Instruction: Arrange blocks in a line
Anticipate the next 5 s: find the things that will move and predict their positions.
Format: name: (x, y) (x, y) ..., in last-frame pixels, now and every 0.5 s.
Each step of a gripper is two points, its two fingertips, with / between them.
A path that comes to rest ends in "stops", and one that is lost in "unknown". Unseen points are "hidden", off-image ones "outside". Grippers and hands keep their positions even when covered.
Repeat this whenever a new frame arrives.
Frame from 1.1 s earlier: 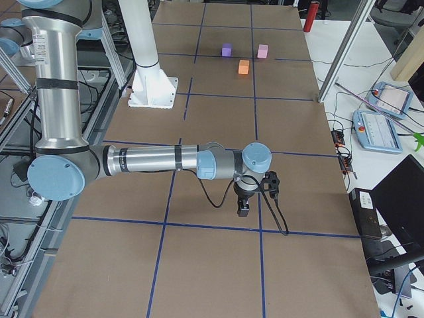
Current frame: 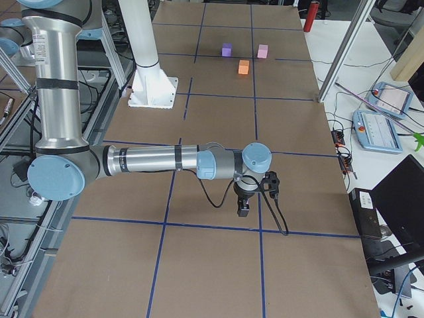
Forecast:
orange block: (244, 67) (244, 67) (244, 67) (244, 67) (244, 67) (244, 67) (244, 62) (245, 55) (246, 48) stops
right gripper: outside outside (250, 55)/(250, 51) (246, 62)/(247, 58) (244, 67)/(245, 62) (243, 70)/(243, 65) (243, 65)/(243, 61) (245, 58)/(245, 54) (246, 51)/(246, 46) (248, 48)/(248, 44) (254, 40)/(254, 36)

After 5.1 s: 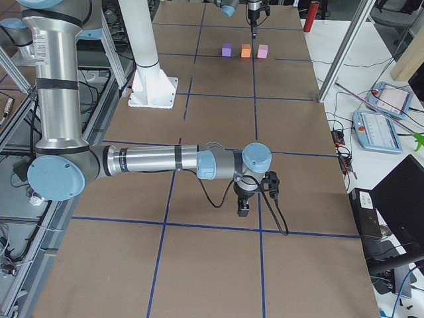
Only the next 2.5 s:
right gripper: (254, 39)/(254, 35) (258, 28)/(258, 25) outside outside outside outside

